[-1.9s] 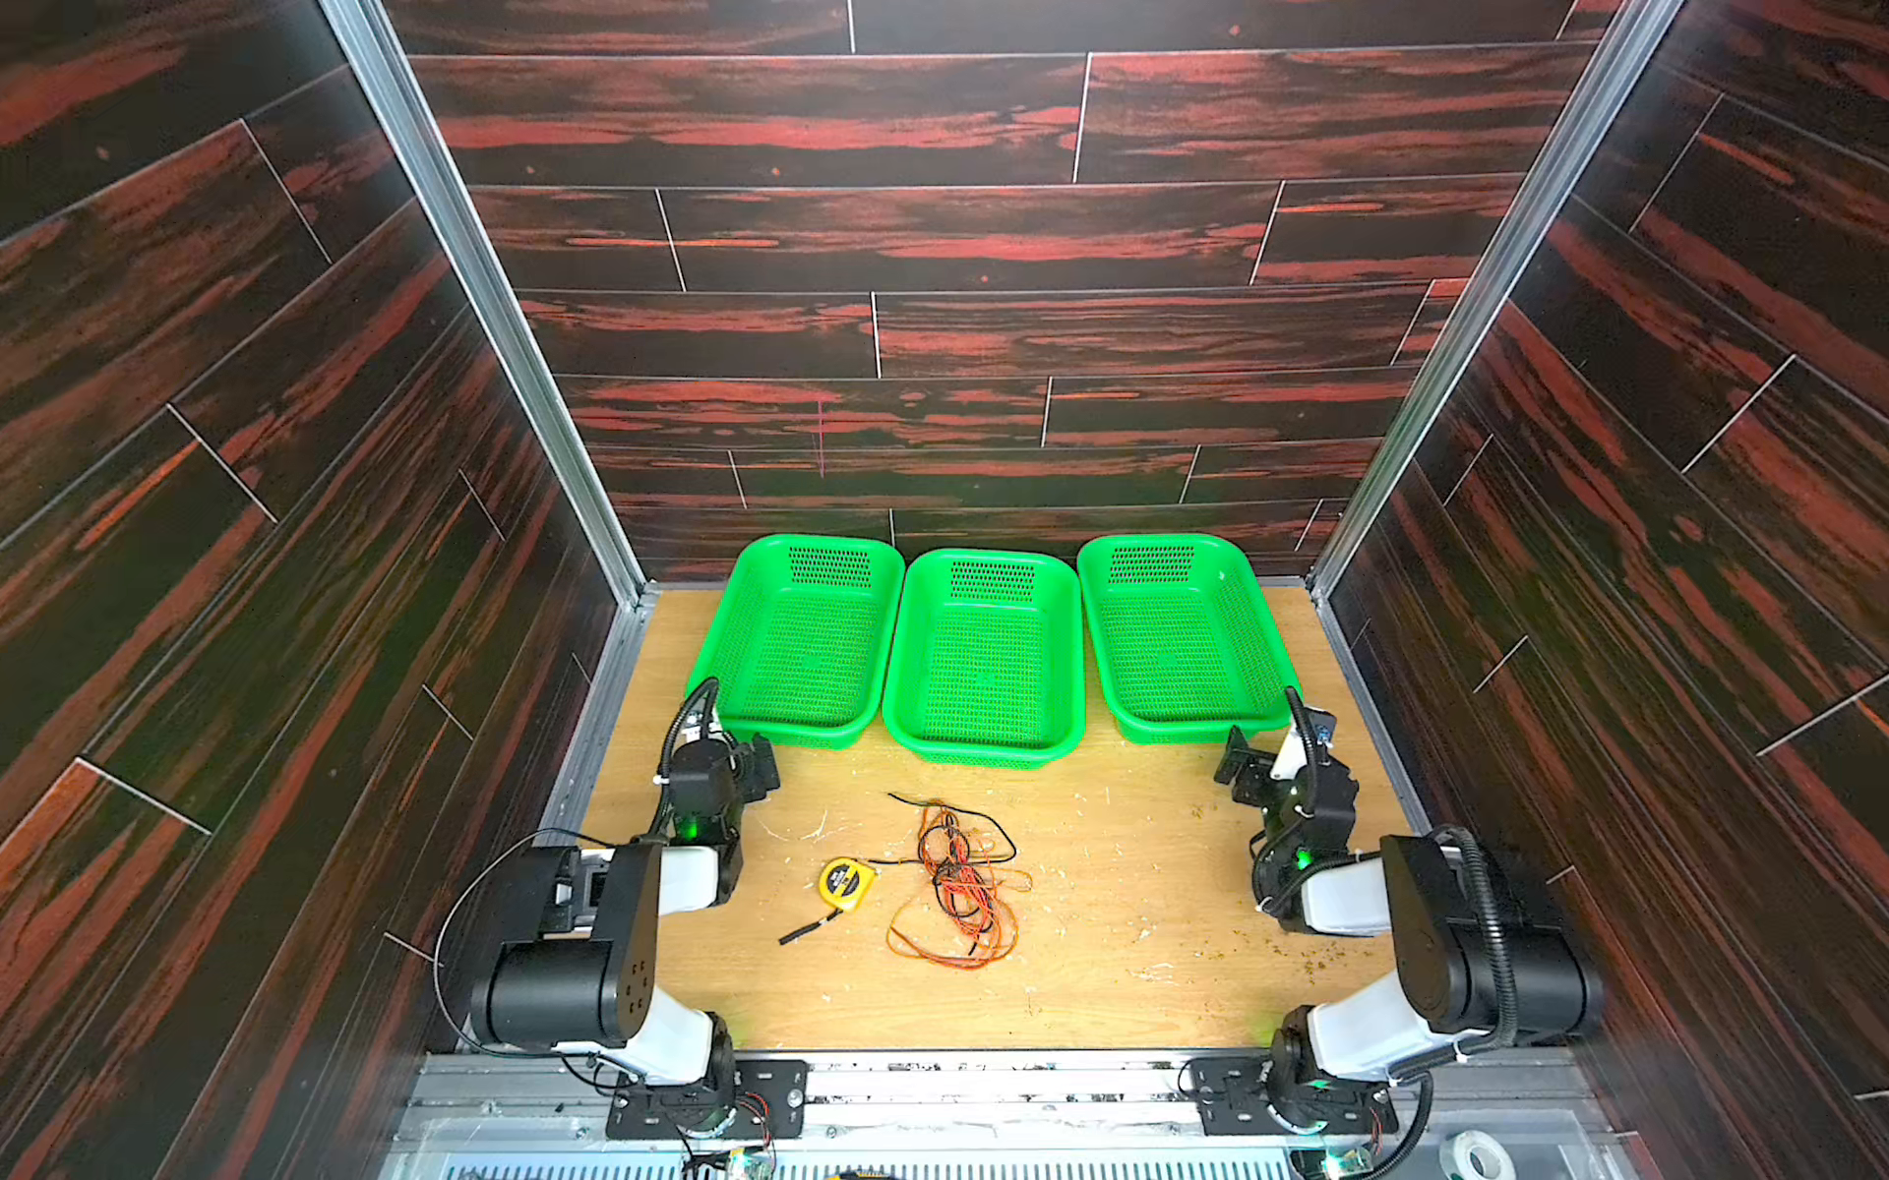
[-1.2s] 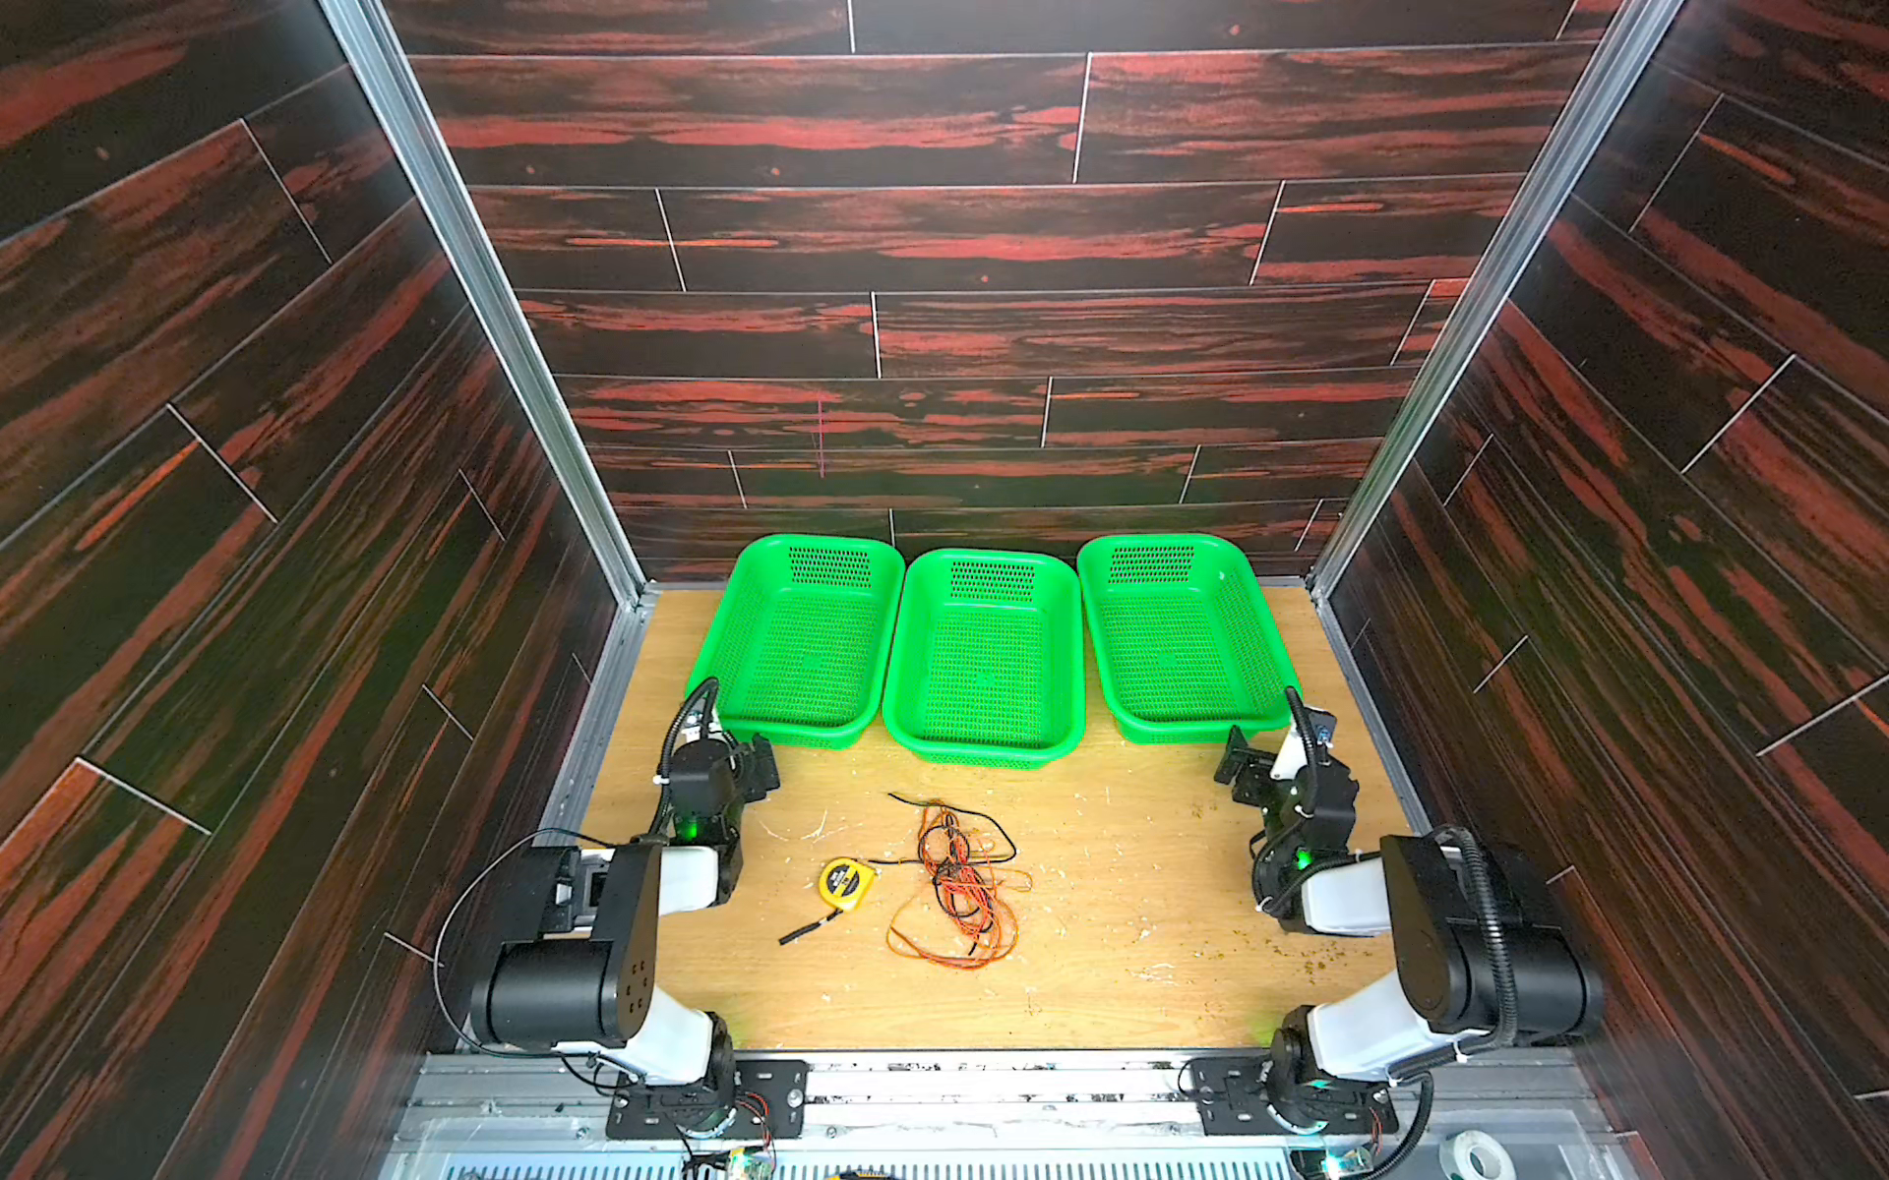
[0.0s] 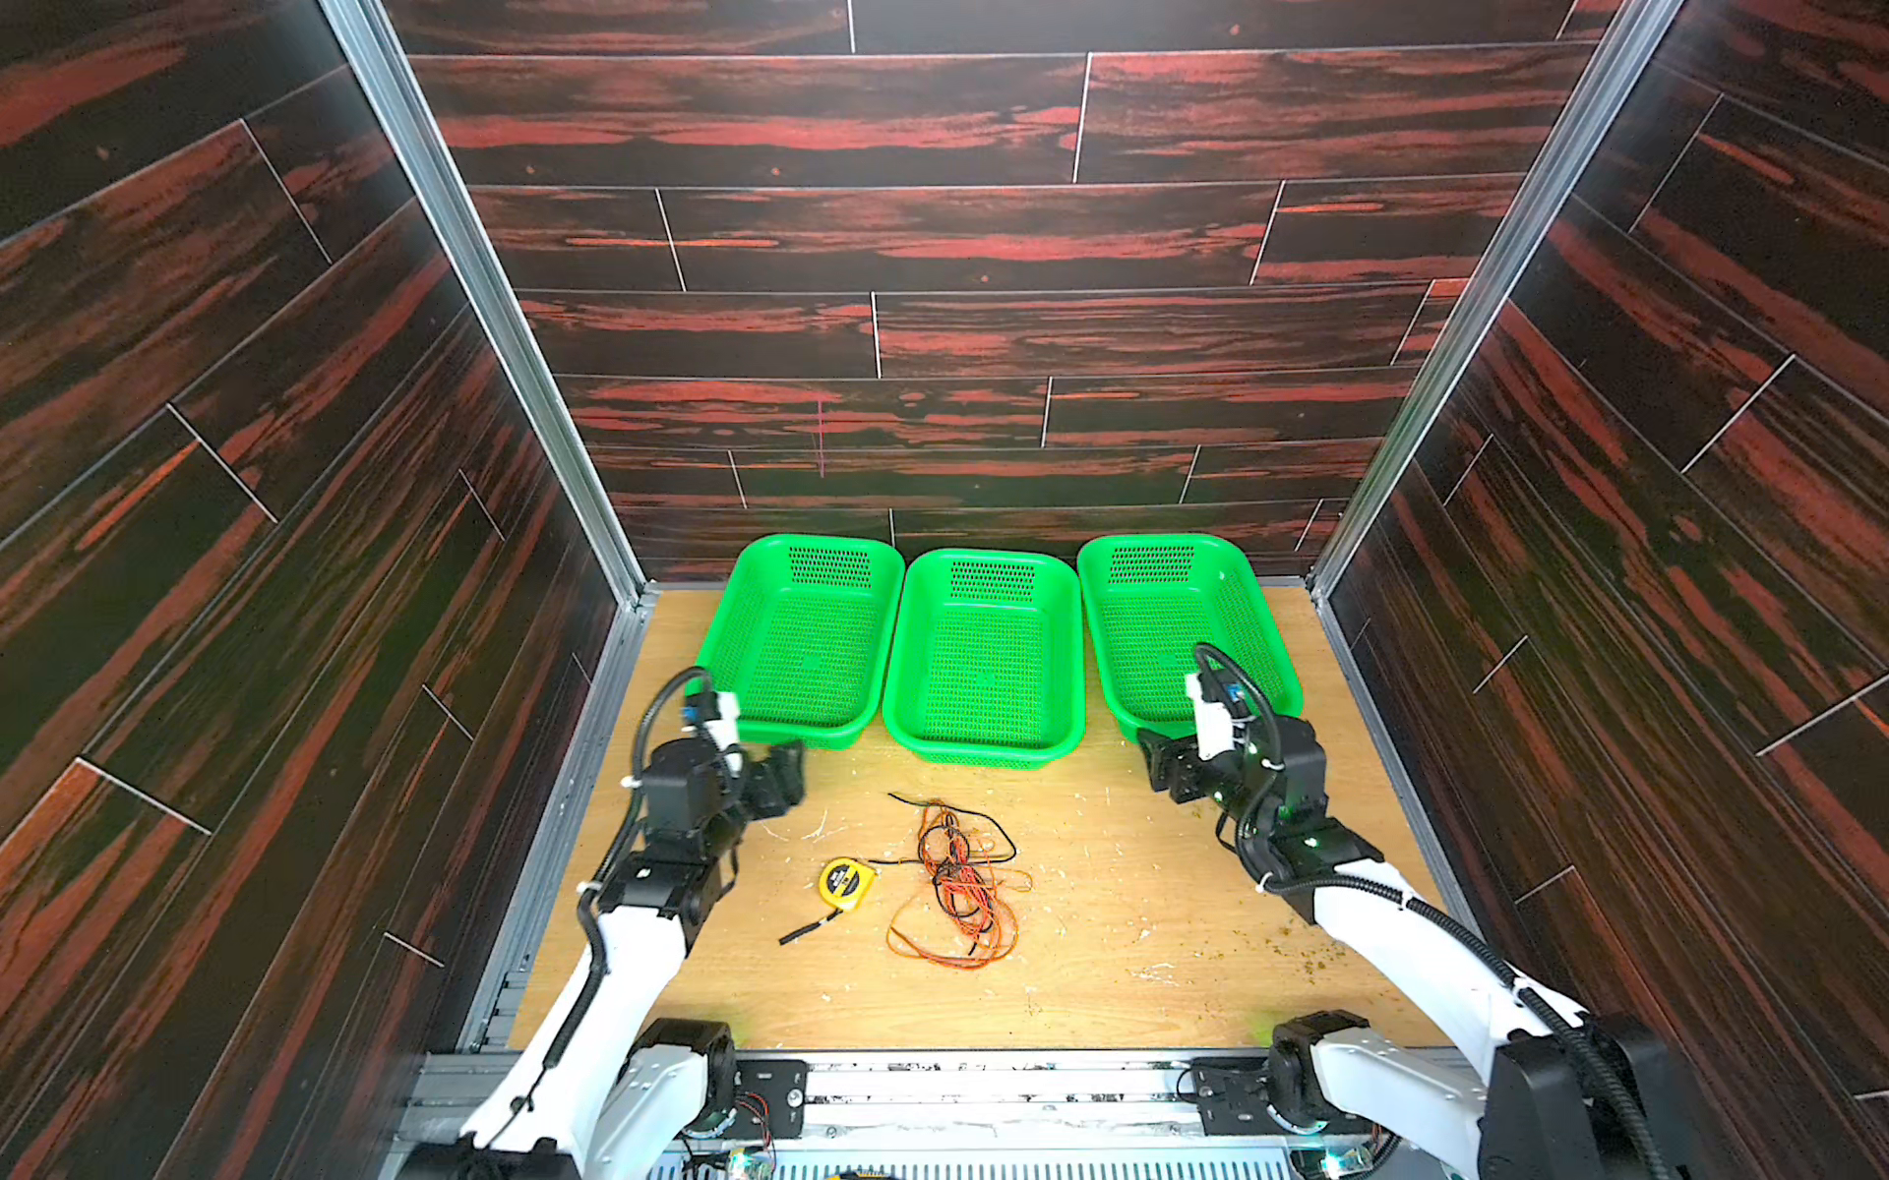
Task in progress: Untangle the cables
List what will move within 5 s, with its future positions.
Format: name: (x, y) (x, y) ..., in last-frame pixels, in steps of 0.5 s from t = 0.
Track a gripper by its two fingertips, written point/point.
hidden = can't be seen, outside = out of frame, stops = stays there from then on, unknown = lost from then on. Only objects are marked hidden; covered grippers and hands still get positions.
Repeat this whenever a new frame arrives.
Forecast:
black cable: (941, 861) (941, 861) (941, 861) (947, 860) (954, 858) (956, 858) (964, 855) (971, 851) (974, 842) (957, 821) (930, 794)
black cable: (962, 844) (962, 844) (962, 844) (967, 844) (974, 844) (974, 844) (983, 840) (991, 836) (999, 830) (1007, 820) (1013, 802)
orange cable: (959, 894) (959, 894) (959, 894) (963, 891) (968, 888) (968, 888) (976, 885) (983, 883) (992, 873) (1006, 842) (1040, 806)
red cable: (965, 888) (965, 888) (965, 888) (970, 885) (977, 882) (977, 882) (984, 878) (992, 875) (1000, 863) (1011, 827) (1039, 792)
robot's left gripper: (753, 756)/(802, 746) (870, 781)/(912, 787) (876, 786)/(919, 794) (874, 782)/(920, 793) (883, 768)/(931, 790) (874, 766)/(924, 788) (906, 778)/(951, 815) (952, 795)/(989, 839) (964, 796)/(1000, 835) (946, 774)/(948, 776) (891, 783)/(894, 783)
robot's right gripper: (1143, 729)/(1197, 716) (1041, 793)/(1064, 772) (969, 856)/(980, 842) (975, 850)/(976, 850) (988, 840)/(994, 834) (982, 847)/(992, 839) (999, 831)/(1000, 831) (994, 829)/(995, 829) (993, 820)/(993, 820) (1023, 778)/(1024, 777) (1112, 723)/(1113, 722)

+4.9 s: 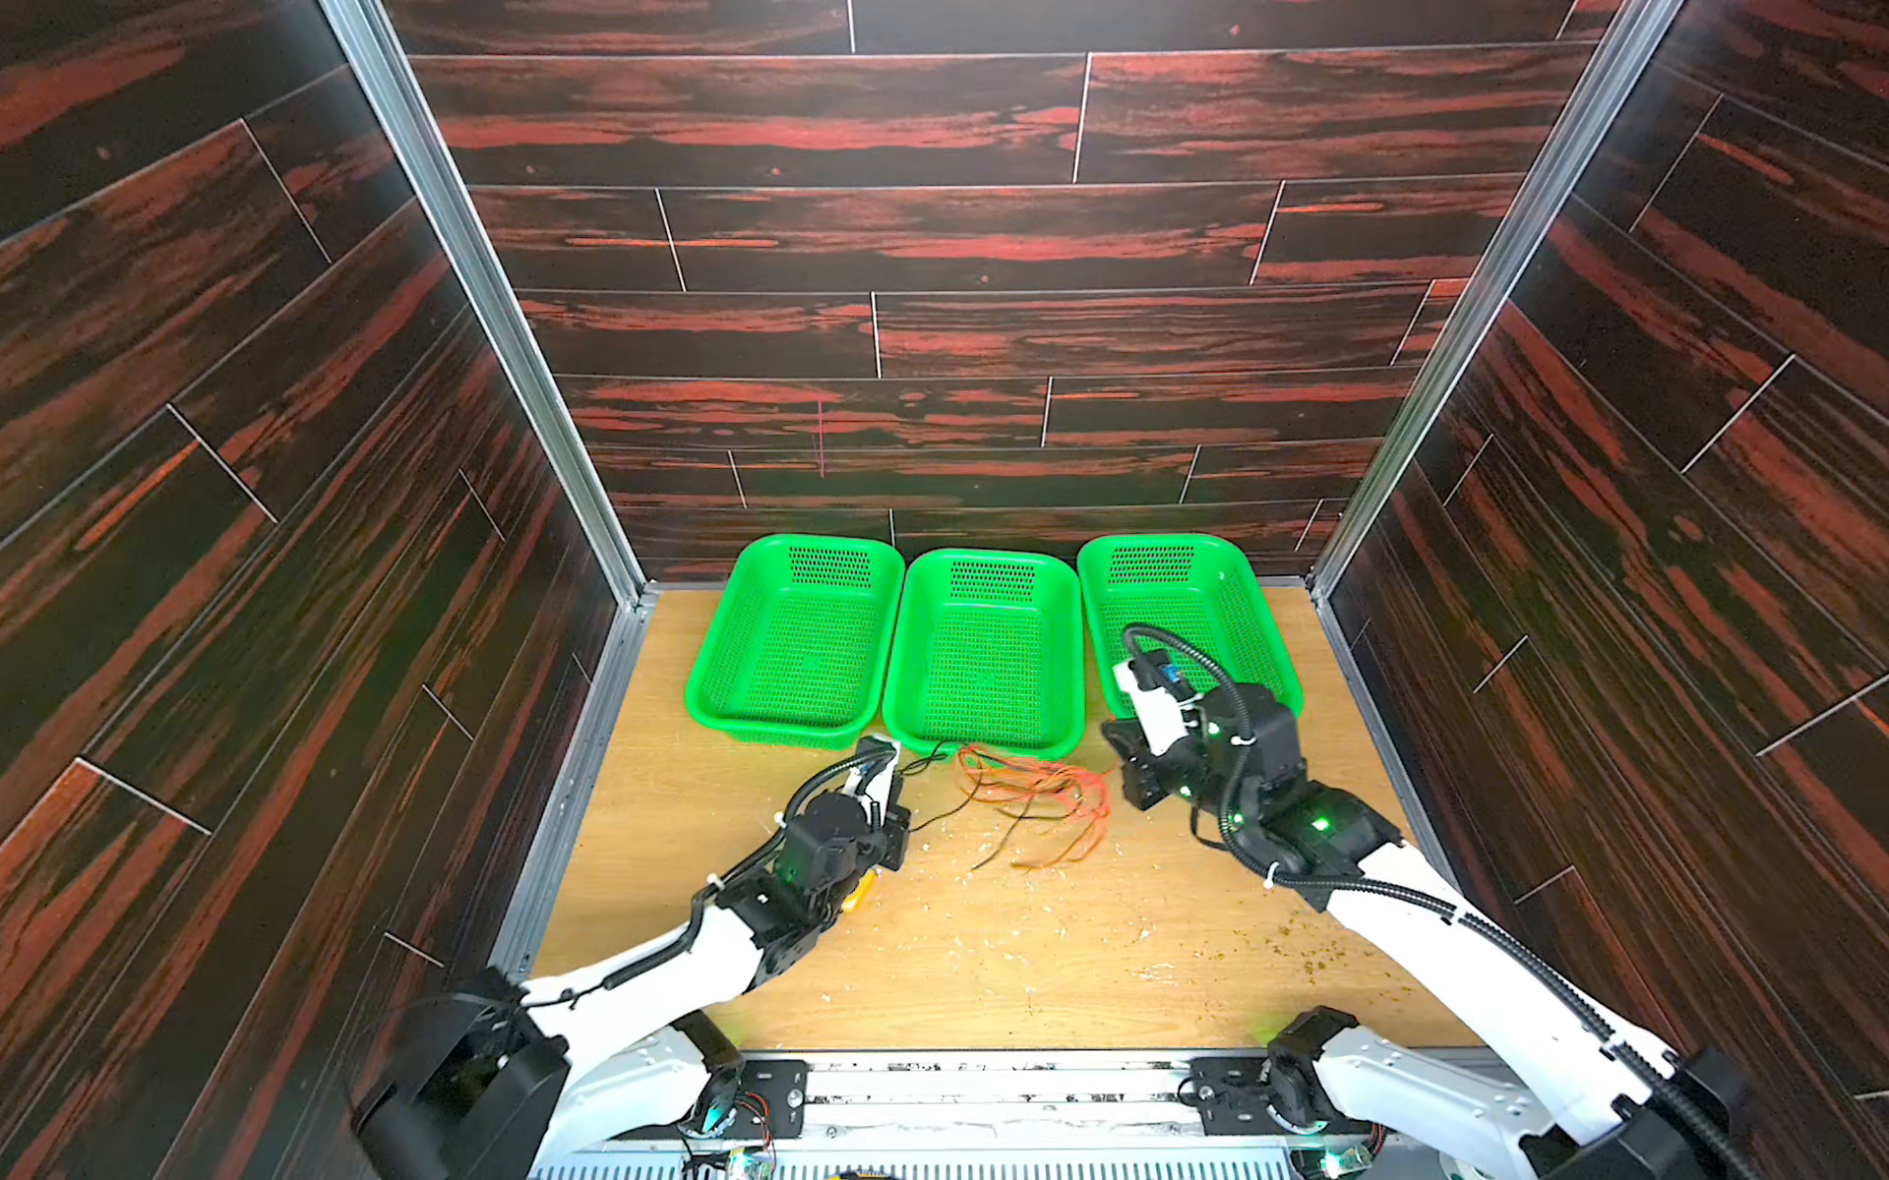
black cable: (930, 791) (930, 817) (932, 826) (935, 826) (928, 820) (910, 754) (853, 696) (792, 670) (809, 675) stops
black cable: (1009, 802) (1034, 796) (1036, 788) (1033, 783) (1043, 784) (1044, 798) (1039, 805) (1035, 805) (1022, 804) (1011, 803) (1004, 804)
orange cable: (1039, 808) (1048, 788) (1051, 790) (1053, 797) (1058, 815) (1054, 849) (1049, 863) (1047, 863) (1037, 842) (1029, 826) (1023, 828)
red cable: (1036, 794) (1056, 785) (1061, 790) (1060, 797) (1065, 813) (1057, 840) (1049, 850) (1047, 848) (1037, 829) (1029, 815) (1025, 816)
robot's left gripper: (896, 781)/(898, 782) (893, 791)/(908, 798) (898, 779)/(931, 798) (905, 821)/(939, 846) (922, 823)/(923, 824) (908, 729)/(910, 731) (831, 569)/(834, 570) (785, 564)/(788, 565) (758, 589)/(830, 608) (925, 696)/(968, 751) (931, 740)/(970, 776)
robot's right gripper: (1106, 724)/(1107, 724) (1100, 732)/(1101, 732) (1096, 745)/(1096, 745) (1105, 772)/(1105, 772) (1115, 793)/(1116, 793) (1101, 805)/(1102, 805) (1085, 818)/(1085, 818) (1078, 821)/(1079, 820) (1073, 800)/(1074, 799) (1057, 764)/(1058, 763) (1051, 783)/(1052, 782)

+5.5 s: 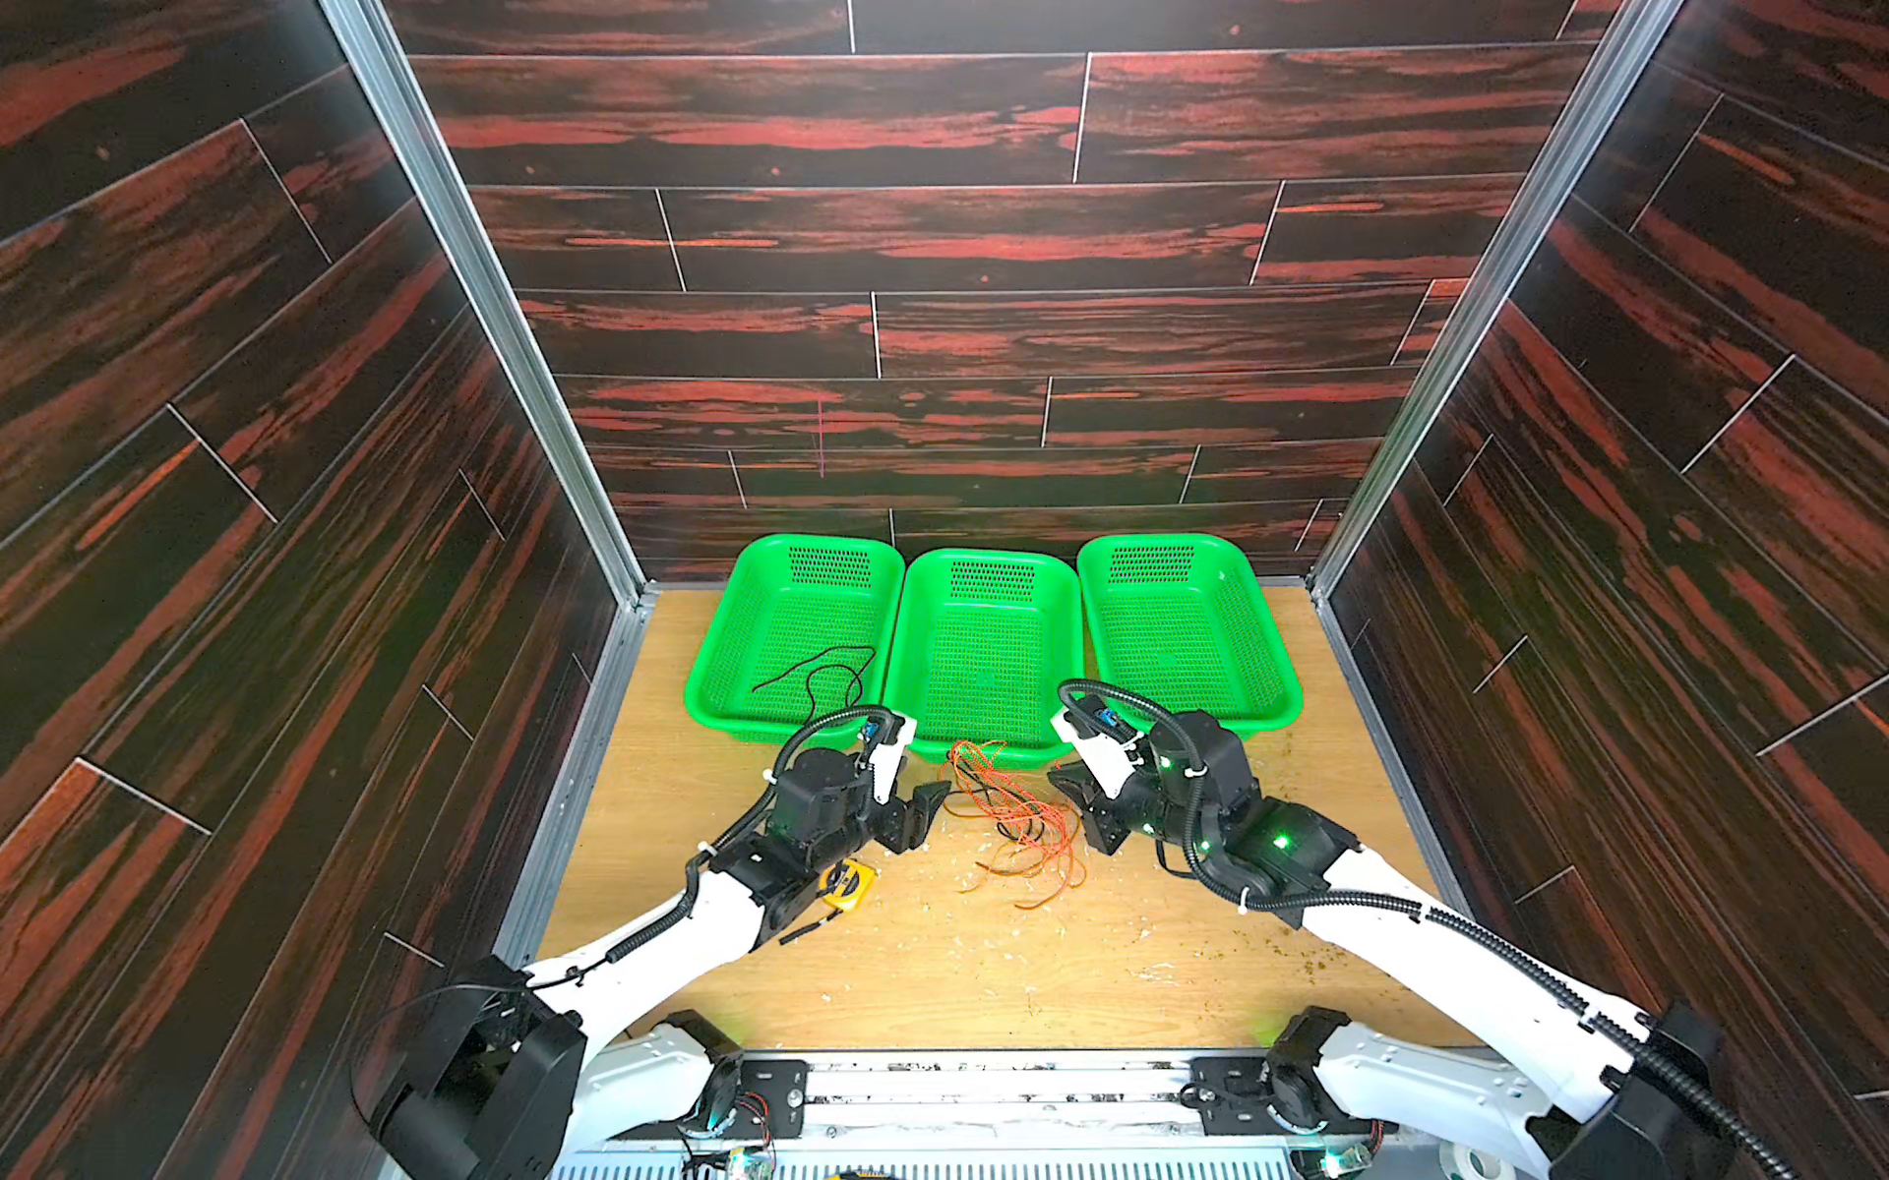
black cable: (998, 805) (995, 805) (995, 805) (976, 801) (962, 799) (957, 806) (953, 814) (951, 822) (947, 830) (937, 832) (920, 810)
orange cable: (1018, 829) (1013, 823) (1007, 825) (1004, 819) (978, 808) (967, 815) (962, 826) (971, 846) (977, 863) (968, 864) (950, 853)
red cable: (1021, 817) (1016, 814) (1013, 817) (1008, 808) (978, 794) (967, 797) (962, 805) (977, 833) (984, 854) (974, 855) (964, 844)
robot's left gripper: (908, 764)/(948, 786) (923, 768)/(964, 788) (938, 745)/(985, 767) (865, 716)/(926, 742) (843, 772)/(908, 787) (882, 761)/(939, 782) (904, 744)/(950, 760) (934, 751)/(934, 751) (935, 771)/(936, 772) (944, 771)/(944, 771) (947, 727)/(948, 728)
robot's right gripper: (1051, 771)/(1052, 770) (1041, 776)/(1042, 775) (1040, 783)/(1040, 783) (1047, 772)/(1048, 772) (1032, 755)/(1032, 755) (1023, 766)/(1023, 765) (1015, 774)/(1015, 773) (1038, 781)/(1038, 780) (1014, 818)/(1035, 793) (981, 831)/(997, 807) (982, 847)/(989, 838)

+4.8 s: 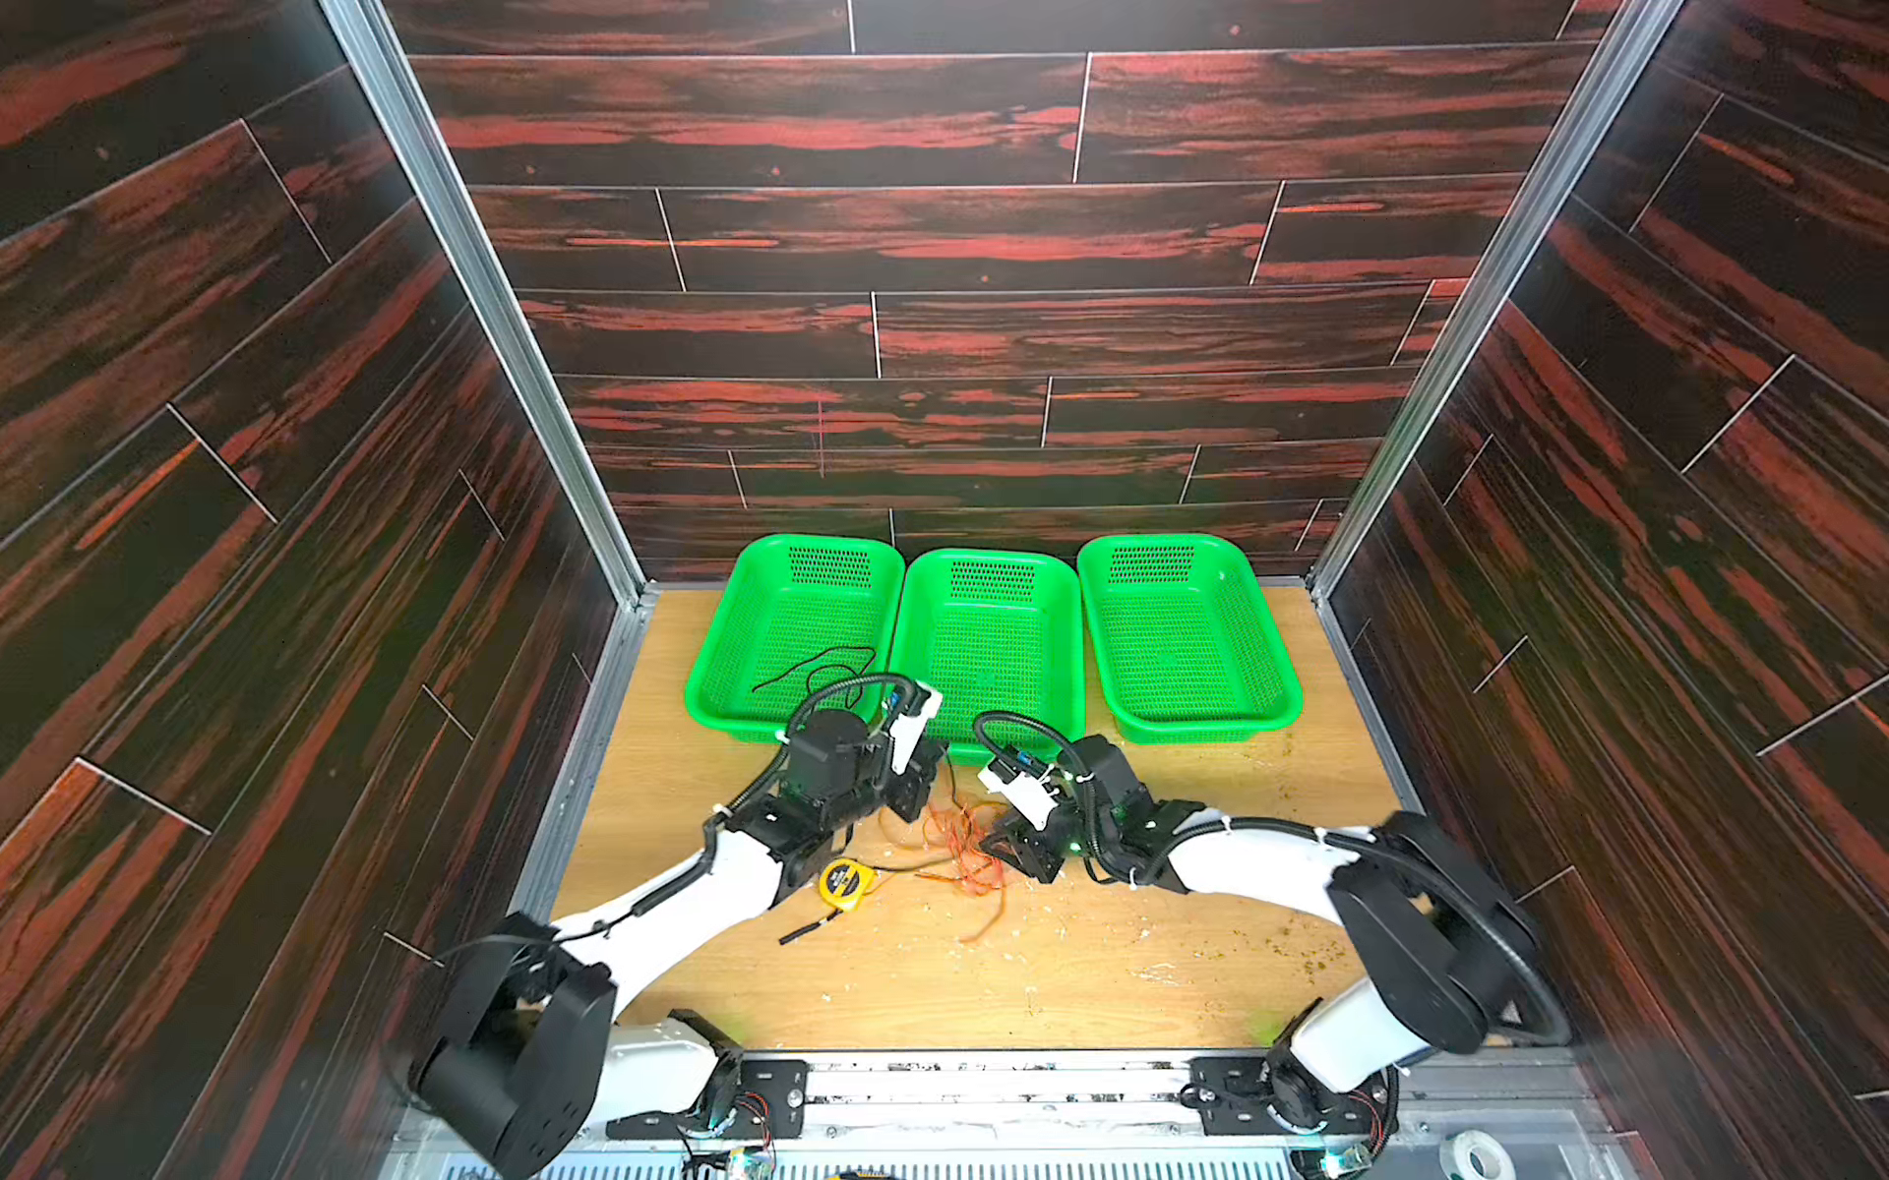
black cable: (930, 829) (905, 782) (881, 699) (827, 650) (818, 642) stops
robot's left gripper: (946, 745)/(947, 746) (945, 709)/(946, 709) (922, 617)/(924, 618) (804, 529)/(806, 530) (796, 534)/(797, 534) (782, 569)/(819, 568) (740, 572)/(800, 569) (891, 752)/(919, 762) (928, 812)/(956, 826) (921, 833)/(941, 843) (921, 820)/(922, 821)
robot's right gripper: (977, 841)/(990, 824) (984, 842)/(987, 839) (987, 834)/(989, 833) (991, 824)/(995, 819) (999, 813)/(1012, 801) (1008, 815)/(1023, 801) (1006, 812)/(1025, 796) (1003, 795)/(1022, 778) (999, 815)/(1020, 799) (988, 849)/(1003, 839) (1005, 835)/(1005, 835)

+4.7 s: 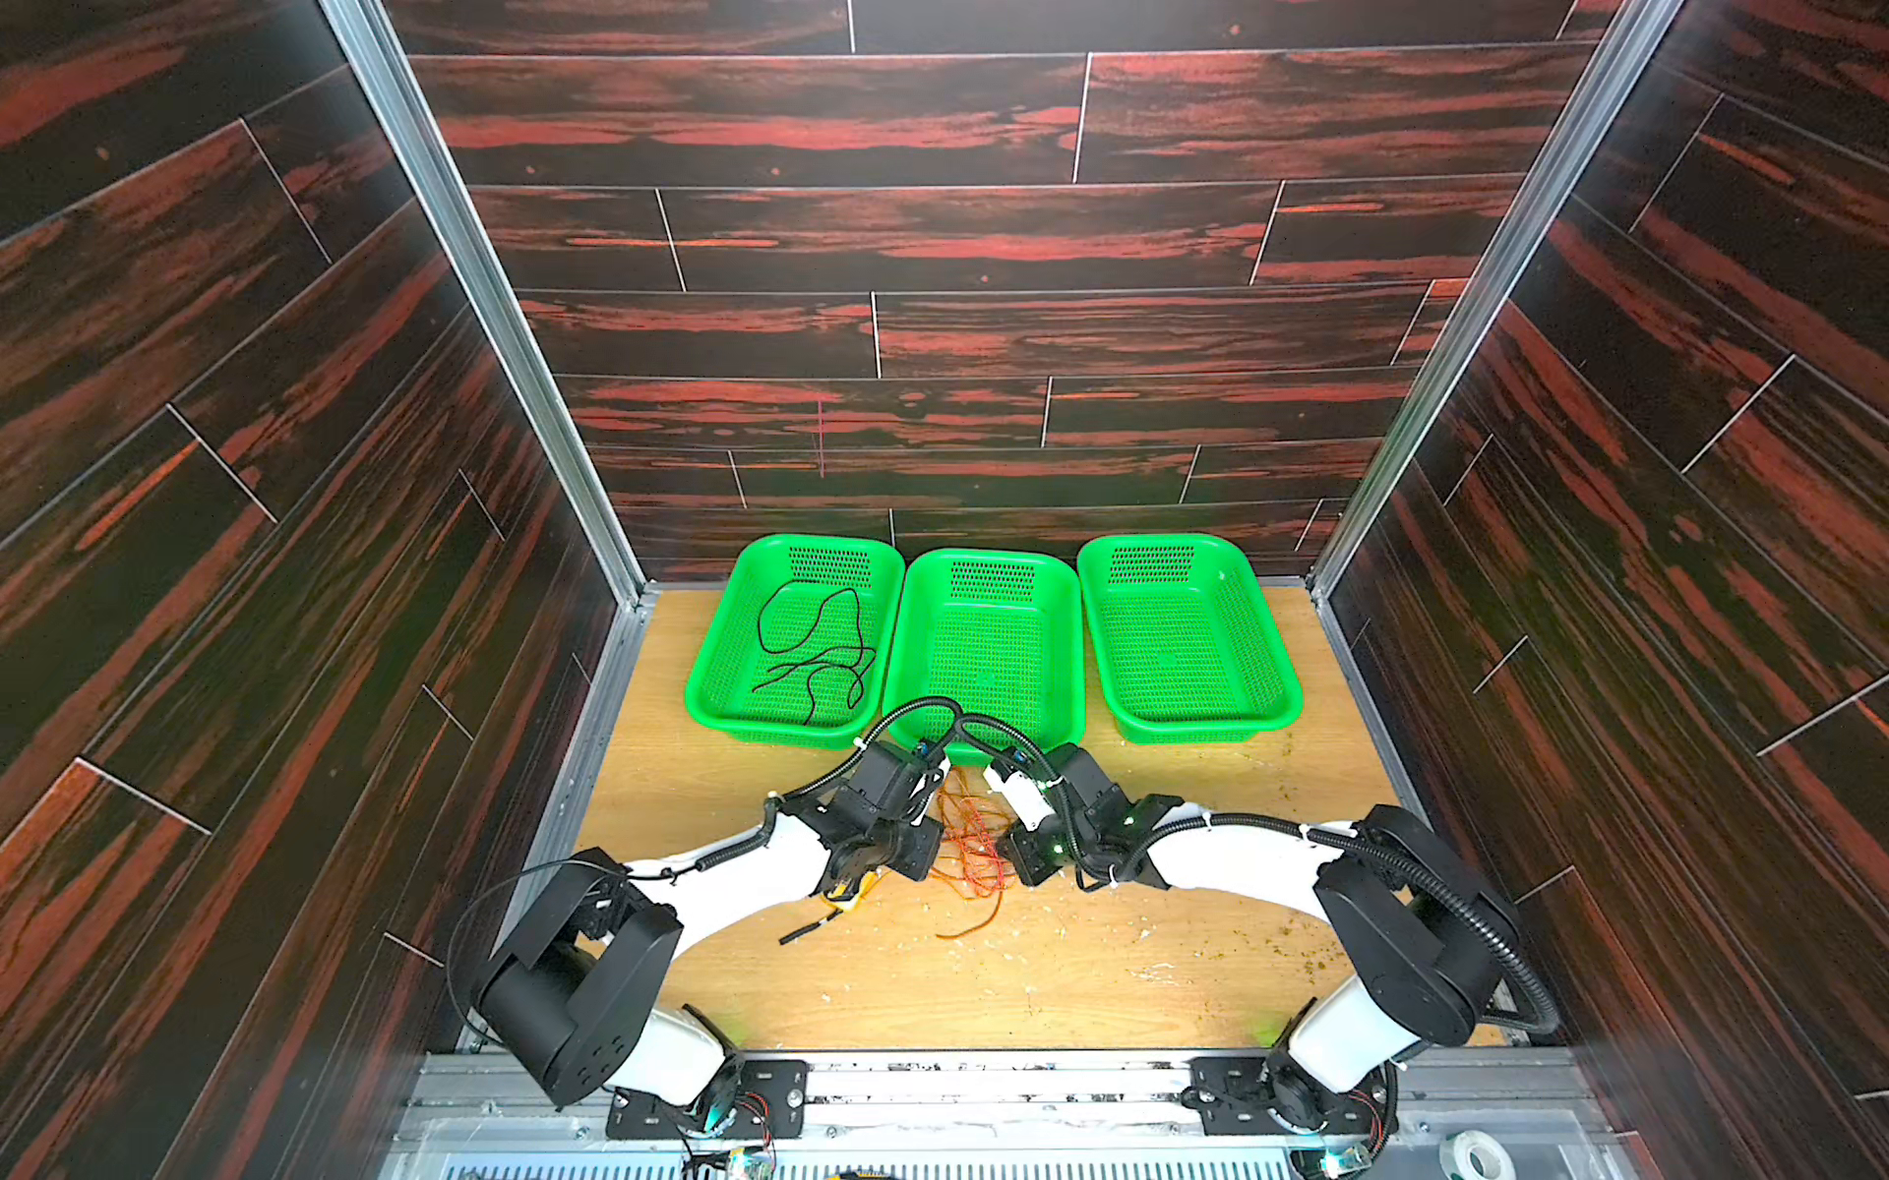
orange cable: (962, 847) (951, 865) (940, 880) (942, 870) (944, 841) (940, 830) (941, 829) (941, 829) (924, 844) stops
robot's left gripper: (929, 838)/(932, 840) (921, 789)/(921, 789) (920, 781)/(921, 782) (945, 758)/(946, 759) (947, 714)/(949, 714) (940, 692)/(941, 692) (937, 688)/(938, 688) (936, 687)/(937, 687) (870, 685)/(927, 692) (841, 759)/(893, 775) (848, 785)/(891, 792)
robot's right gripper: (993, 842)/(997, 840) (1014, 830)/(1014, 830) (1007, 833)/(1018, 825) (987, 820)/(1005, 800) (958, 854)/(972, 824) (945, 779)/(964, 754) (946, 744)/(970, 722) (944, 728)/(945, 727) (973, 705)/(973, 705) (985, 697)/(985, 697) (996, 702)/(996, 702)

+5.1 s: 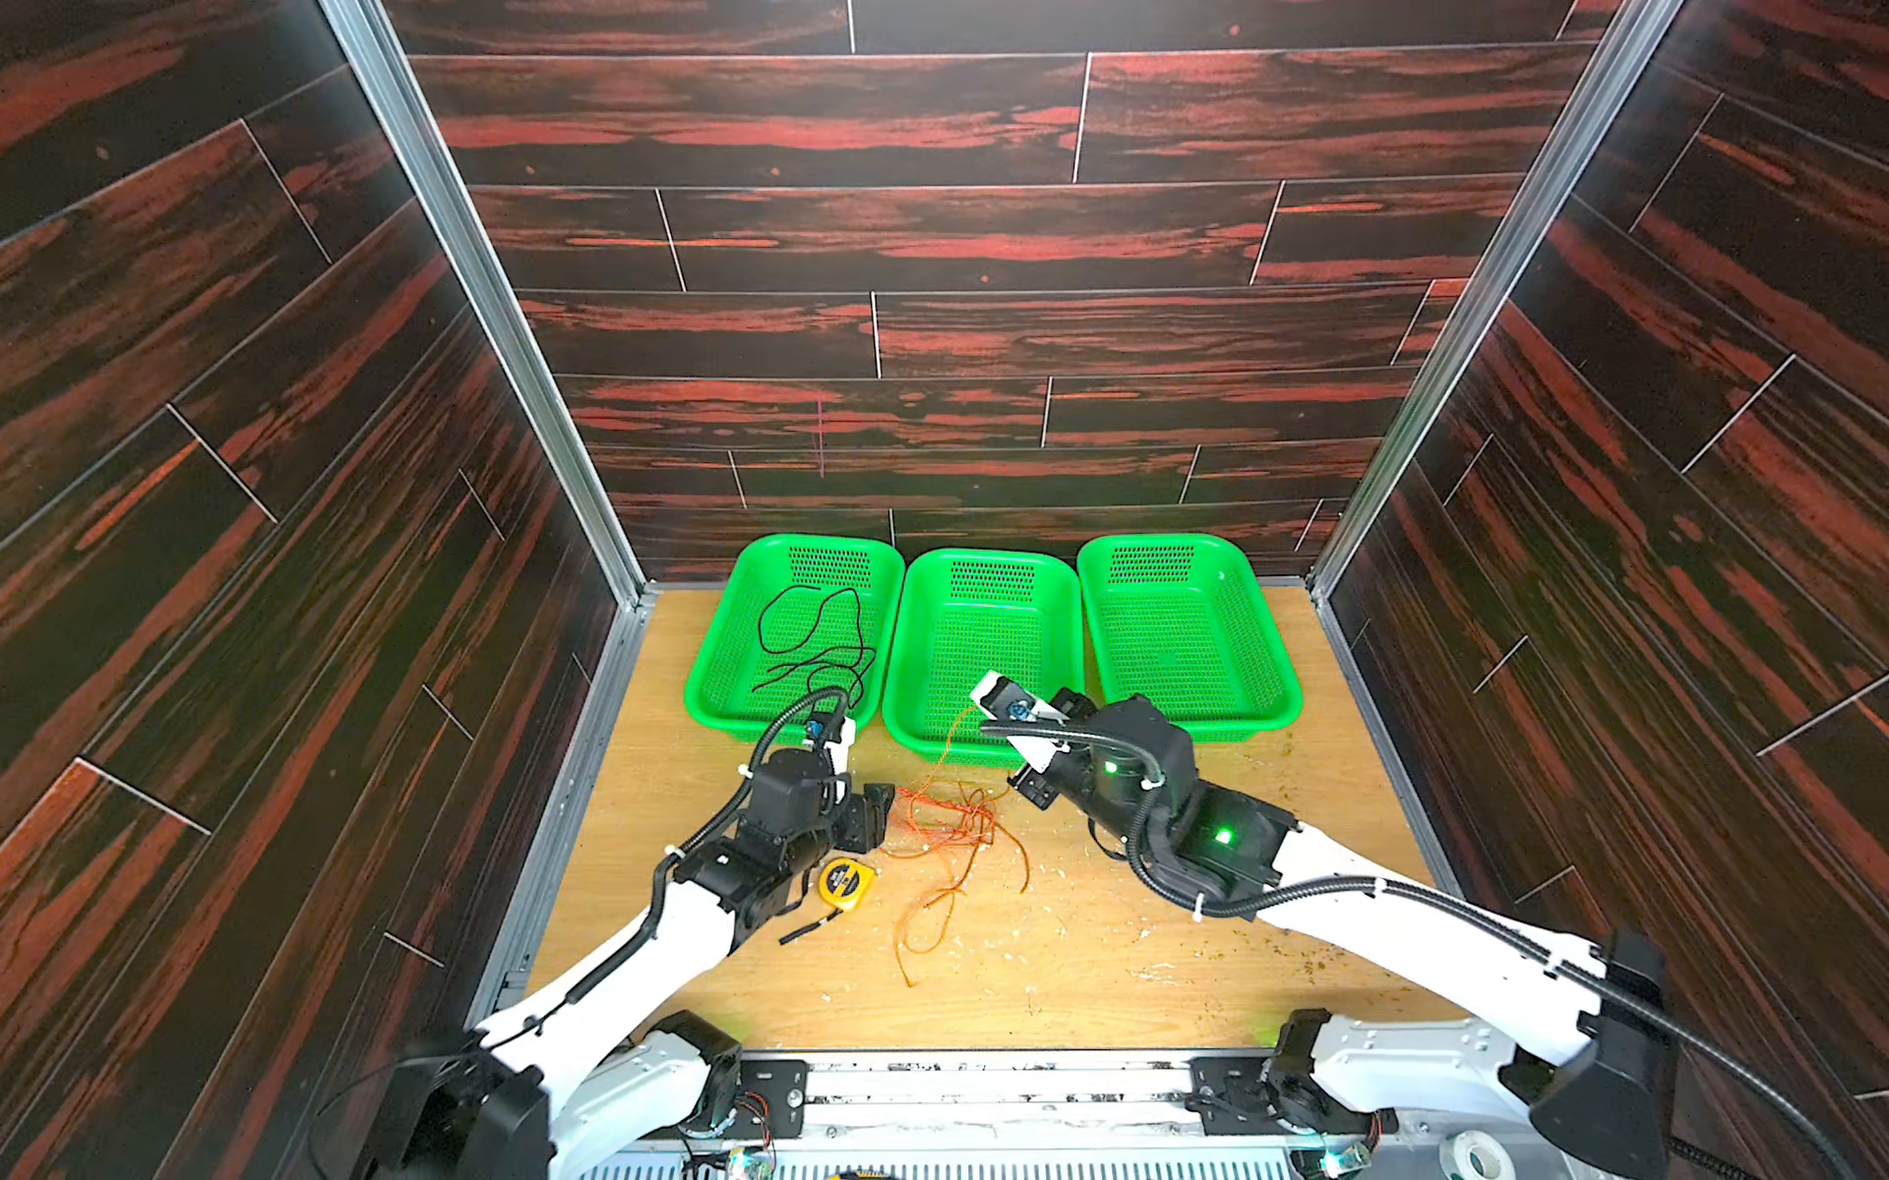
orange cable: (939, 847) (958, 842) (974, 824) (984, 792) (997, 781) (1010, 777) (1022, 775) (1029, 783) stops
red cable: (962, 823) (994, 823) (1008, 816) (988, 798) (996, 797) (1011, 802) (1026, 806) stops
robot's left gripper: (851, 787)/(893, 792) (907, 797)/(940, 801) (941, 792)/(950, 793) (929, 762)/(934, 764) (923, 754)/(927, 756) (925, 773)/(929, 775) (917, 773)/(944, 785) (981, 784)/(1009, 808) (994, 773)/(1029, 799) (1023, 738)/(1055, 760) (1052, 739)/(1063, 747)
robot's right gripper: (1001, 699)/(1001, 699) (1016, 694)/(1016, 694) (1028, 689)/(1028, 689) (1136, 651)/(1137, 651) (1176, 668)/(1177, 668) (1155, 680)/(1156, 680) (1151, 657)/(1151, 657) (1129, 638)/(1129, 638) (1109, 642)/(1109, 642) (1089, 654)/(1089, 654) (1088, 652)/(1088, 652)

